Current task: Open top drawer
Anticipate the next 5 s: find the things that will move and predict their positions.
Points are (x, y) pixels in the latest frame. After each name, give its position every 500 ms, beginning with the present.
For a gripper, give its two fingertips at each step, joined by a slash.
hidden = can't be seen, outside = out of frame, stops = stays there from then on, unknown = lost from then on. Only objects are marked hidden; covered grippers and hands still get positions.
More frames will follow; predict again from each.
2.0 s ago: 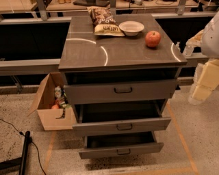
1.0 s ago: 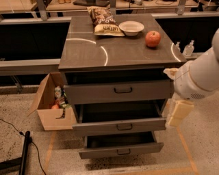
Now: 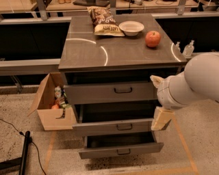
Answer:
robot gripper: (151, 77)/(154, 129) (150, 77)/(152, 125) (149, 77)/(150, 122) (147, 75)/(149, 118) (144, 73)/(147, 113) (141, 74)/(146, 112) (138, 75)/(144, 111) (137, 75)/(144, 111) (136, 75)/(143, 110) (135, 76)/(141, 107) (135, 78)/(140, 104)

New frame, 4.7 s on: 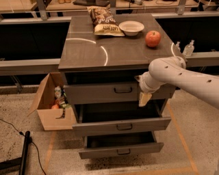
grey top drawer: (121, 86) (121, 87) (121, 88) (122, 89) (122, 90) (122, 91) (123, 93) (124, 95) (124, 97) stops
robot gripper: (135, 77)/(141, 106) (135, 79)/(140, 103) (135, 80)/(139, 101) (135, 81)/(139, 101) (134, 79)/(142, 107) (134, 86)/(138, 103) (132, 94)/(135, 99) (132, 87)/(140, 104) (132, 79)/(145, 109) (136, 82)/(143, 98) (140, 84)/(141, 87)

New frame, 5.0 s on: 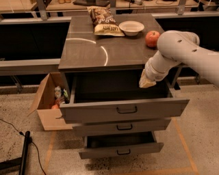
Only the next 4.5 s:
grey top drawer: (124, 97) (124, 97) (124, 97) (124, 97) (125, 100) (126, 104) (127, 107) (128, 111) (128, 112) (129, 113)
robot gripper: (140, 84)/(141, 87) (137, 88)/(138, 91) (134, 92)/(136, 95) (134, 96)/(135, 99) (134, 102)/(136, 105) (132, 108)/(134, 111) (131, 116)/(134, 119) (131, 121)/(134, 124) (134, 122)/(137, 126) (136, 123)/(139, 126)

